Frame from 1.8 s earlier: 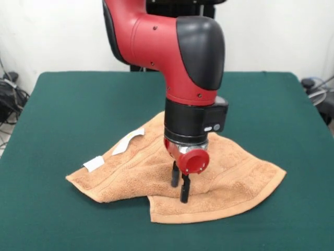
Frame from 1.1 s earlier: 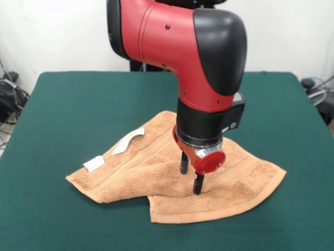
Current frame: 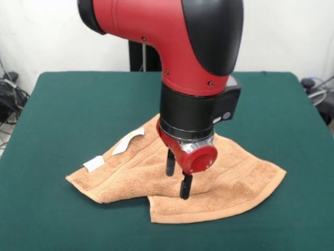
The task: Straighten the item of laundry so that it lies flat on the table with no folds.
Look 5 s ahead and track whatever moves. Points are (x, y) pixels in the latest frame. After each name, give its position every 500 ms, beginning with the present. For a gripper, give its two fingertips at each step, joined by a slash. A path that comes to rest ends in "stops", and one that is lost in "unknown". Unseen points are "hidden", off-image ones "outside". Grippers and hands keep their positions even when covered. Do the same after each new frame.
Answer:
gripper: (182, 195)/(170, 178) (161, 222)/(149, 202) outside/(143, 233) outside/(146, 242) outside/(147, 241) (154, 249)/(142, 228) (151, 238)/(139, 218) (151, 237)/(139, 217) (154, 237)/(141, 217) stops

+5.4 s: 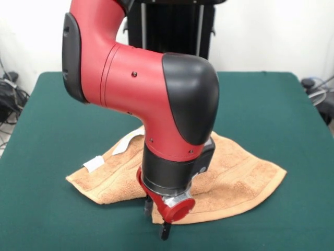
gripper: (160, 237)/(148, 219) (166, 238)/(153, 221) (167, 237)/(154, 220) (160, 238)/(157, 236) (158, 241)/(158, 241) (159, 245)/(159, 245) (159, 249)/(159, 249) outside outside outside outside

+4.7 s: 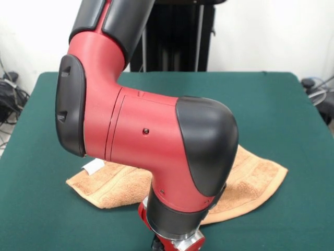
gripper: outside outside outside outside (143, 224)/(143, 224) (139, 207)/(139, 207) (138, 206)/(138, 206) (137, 200)/(137, 200) (136, 189)/(136, 189) (133, 176)/(133, 176) (135, 169)/(135, 169)

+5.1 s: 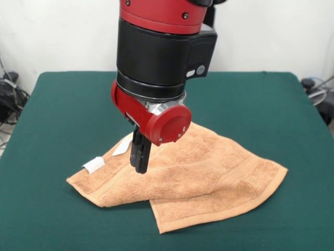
gripper: (135, 168)/(135, 168) (139, 170)/(139, 170) (140, 175)/(140, 175) (141, 184)/(141, 184) (139, 183)/(139, 183) (148, 179)/(148, 179) (164, 177)/(164, 177) (165, 178)/(165, 178) (166, 184)/(166, 184) (166, 186)/(166, 186) (165, 187)/(165, 187)

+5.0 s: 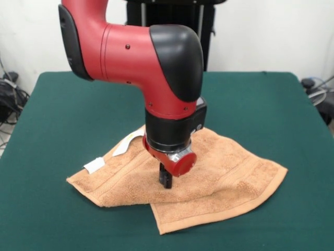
gripper: (165, 188)/(165, 188) (166, 187)/(166, 187) (165, 186)/(165, 186) (160, 183)/(160, 183) (136, 169)/(136, 169) (111, 176)/(111, 176) (108, 195)/(108, 195) (134, 219)/(134, 219) (171, 245)/(171, 245) outside/(164, 245) outside/(160, 240)

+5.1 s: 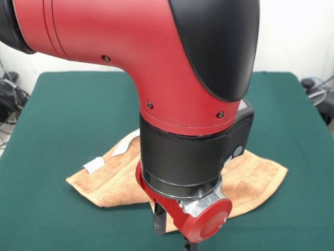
gripper: outside/(161, 240) outside/(163, 239) outside/(168, 244) outside/(145, 250) outside/(111, 233) (132, 241)/(113, 224) (140, 237)/(121, 221) (149, 237)/(131, 222) (165, 236)/(146, 222) (182, 238)/(162, 224) (190, 239)/(170, 225)

